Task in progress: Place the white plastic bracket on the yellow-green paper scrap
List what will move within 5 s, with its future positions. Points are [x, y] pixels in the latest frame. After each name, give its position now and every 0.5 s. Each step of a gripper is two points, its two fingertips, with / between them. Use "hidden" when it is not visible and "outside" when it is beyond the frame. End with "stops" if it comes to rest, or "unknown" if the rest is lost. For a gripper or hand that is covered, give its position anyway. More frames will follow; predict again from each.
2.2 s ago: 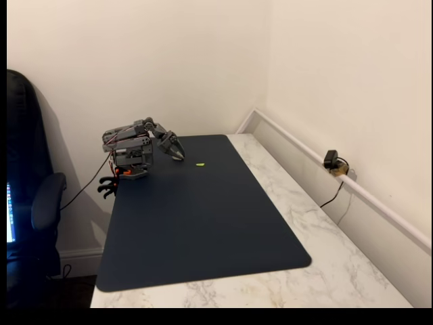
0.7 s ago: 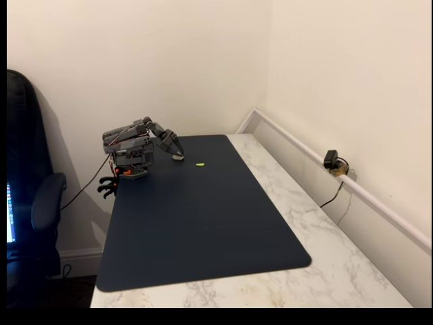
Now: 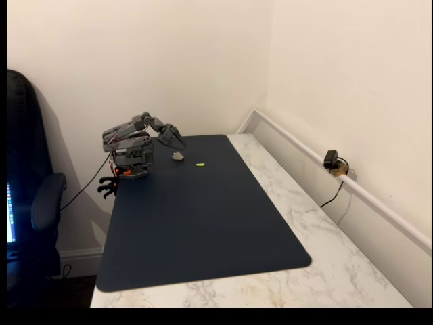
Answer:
white plastic bracket: [178, 156] [178, 156] [178, 156] [178, 156] [178, 156] [178, 156] [178, 156] [178, 156] [178, 156] [181, 151] [192, 147]
grey robot gripper: [184, 150]/[186, 147] [184, 145]/[186, 143] [184, 144]/[186, 142] [182, 147]/[183, 144] [180, 149]/[181, 147] [178, 152]/[178, 149] [178, 157]/[181, 153] [177, 160]/[182, 155] [177, 160]/[182, 155] [180, 156]/[185, 151] [190, 151]/[197, 147]

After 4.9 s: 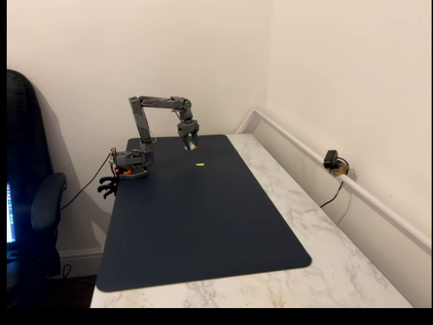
white plastic bracket: [191, 146] [197, 151] [202, 156] [204, 159] stops
grey robot gripper: [189, 150]/[196, 146] [194, 155]/[202, 151] [200, 160]/[207, 156] [201, 164]/[209, 160] [200, 165]/[208, 161] [198, 162]/[211, 156] [196, 153]/[203, 148] [193, 148]/[196, 146] [191, 148]/[193, 146] [188, 154]/[189, 152] [186, 159]/[187, 157]

